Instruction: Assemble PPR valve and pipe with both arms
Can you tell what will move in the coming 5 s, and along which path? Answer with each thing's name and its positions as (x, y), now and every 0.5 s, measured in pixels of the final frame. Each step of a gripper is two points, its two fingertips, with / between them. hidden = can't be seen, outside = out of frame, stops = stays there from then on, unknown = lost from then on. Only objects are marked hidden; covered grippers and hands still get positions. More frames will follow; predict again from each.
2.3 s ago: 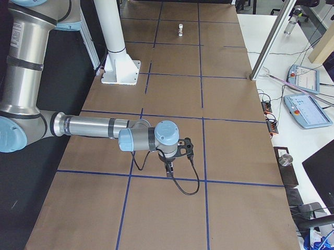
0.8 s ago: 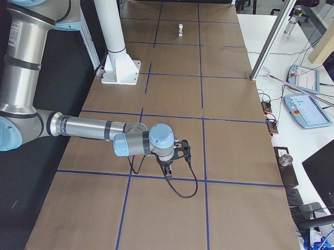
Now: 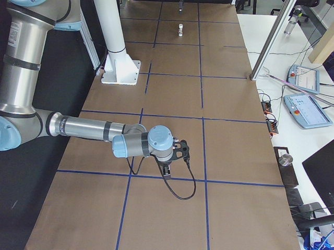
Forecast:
white PPR pipe fitting: (181, 30) (181, 30) (181, 30) (181, 30) (181, 32) (182, 34) (183, 36) (178, 54) (176, 63) (176, 67) (175, 70)
robot's left gripper: (180, 12)/(179, 15) (181, 18)/(180, 22) (180, 24)/(178, 29) (179, 26)/(178, 30) (178, 28)/(178, 29) (180, 27)/(180, 29) (181, 33)/(181, 34) (174, 50)/(173, 52) (174, 63)/(173, 66) (173, 67)/(173, 69) (173, 67)/(172, 70)

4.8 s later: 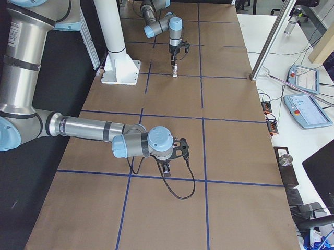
small metal valve: (175, 140) (175, 140) (175, 140) (175, 140) (175, 140) (175, 140) (175, 140) (179, 122) (182, 104) (179, 72) (177, 64)
robot's left gripper: (173, 67)/(172, 70) (173, 67)/(172, 70) (173, 65)/(172, 70) (173, 59)/(173, 64) (173, 54)/(172, 58) (173, 53)/(172, 57) (173, 52)/(172, 56) (172, 51)/(171, 55) (172, 48)/(172, 52) (170, 43)/(170, 47) (169, 42)/(169, 46)
robot's right gripper: (164, 153)/(167, 171) (164, 153)/(167, 171) (164, 153)/(167, 171) (170, 142)/(170, 159) (175, 129)/(174, 144) (173, 131)/(173, 145) (173, 135)/(173, 144) (174, 130)/(174, 135) (181, 100)/(181, 104) (179, 71)/(178, 74) (176, 58)/(175, 61)

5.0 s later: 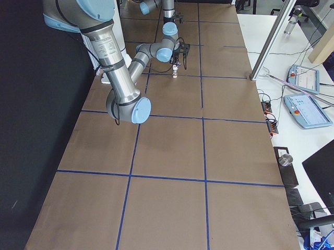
robot's left gripper: (169, 42)/(169, 46) (169, 42)/(169, 46) (169, 42)/(169, 46) (169, 42)/(168, 46) (169, 42)/(168, 46) (169, 42)/(168, 46) (169, 41)/(169, 46) (169, 37)/(169, 42) (172, 25)/(170, 31) (174, 12)/(171, 17) outside/(173, 4)
robot's right gripper: (176, 58)/(175, 61) (176, 60)/(174, 63) (175, 61)/(174, 64) (175, 62)/(173, 65) (174, 62)/(173, 65) (174, 61)/(172, 67) (175, 58)/(171, 66) (178, 67)/(174, 77) (180, 99)/(179, 111) (177, 135)/(180, 151) (169, 150)/(172, 167)

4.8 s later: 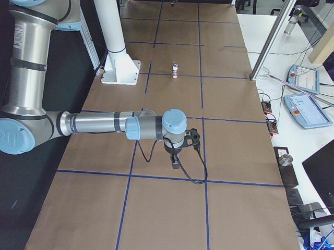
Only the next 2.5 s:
robot's left gripper: (176, 3)/(172, 8) outside/(173, 1) outside/(174, 1) outside stops

